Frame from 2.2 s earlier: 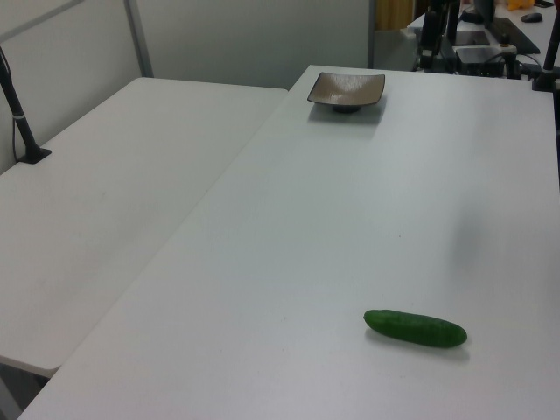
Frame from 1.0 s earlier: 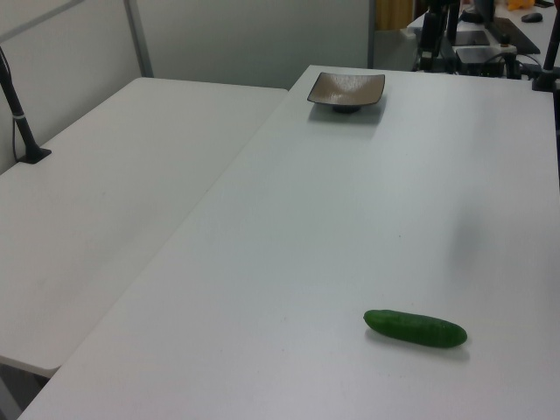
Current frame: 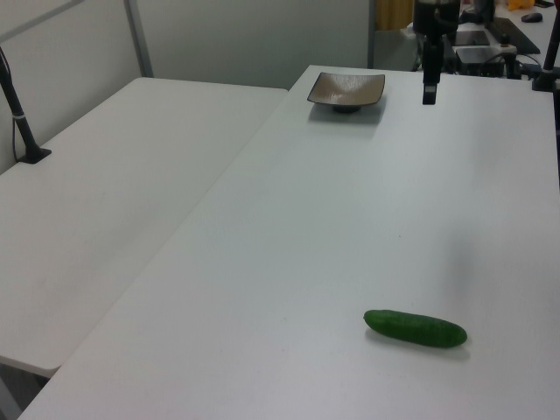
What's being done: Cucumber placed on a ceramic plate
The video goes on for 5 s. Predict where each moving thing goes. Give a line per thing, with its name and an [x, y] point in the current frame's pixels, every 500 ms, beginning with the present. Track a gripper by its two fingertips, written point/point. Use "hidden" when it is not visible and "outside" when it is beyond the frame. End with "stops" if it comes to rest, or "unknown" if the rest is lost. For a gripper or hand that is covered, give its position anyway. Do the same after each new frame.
green cucumber: [415, 328] [415, 328] [415, 328] [415, 328] [415, 328] [415, 328] [415, 328] [413, 330] [403, 284] [409, 200] [419, 135]
gripper: [429, 88]/[429, 104] [422, 118]/[426, 138] [406, 175]/[404, 200] [409, 244]/[408, 276] [410, 292]/[406, 329] [421, 308]/[421, 348] [422, 320]/[422, 352] [422, 329]/[422, 347] [411, 295]/[409, 312] [417, 206]/[416, 219] [425, 139]/[425, 149]

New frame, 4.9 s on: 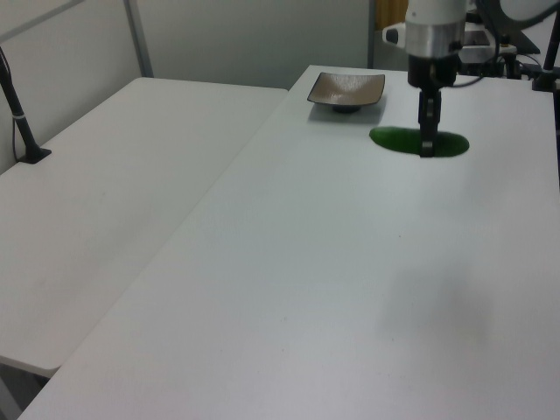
green cucumber: [419, 142] [417, 112] [404, 85] [372, 77] [359, 66] [352, 68] [349, 72] [344, 92] stops
gripper: [426, 149]/[426, 160] [422, 117]/[423, 126] [410, 87]/[411, 95] [377, 83]/[374, 92] [363, 68]/[358, 76] [356, 73]/[350, 81] [355, 76]/[349, 85] [358, 73]/[348, 86] [360, 61]/[347, 80] [372, 29]/[359, 47] [422, 16]/[408, 26]

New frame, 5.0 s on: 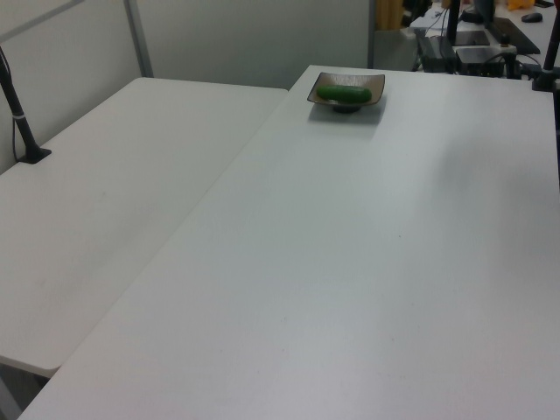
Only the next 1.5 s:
gripper: [420, 17]/[406, 27] [446, 20]/[433, 29] [435, 46]/[426, 58] [424, 49]/[419, 62]

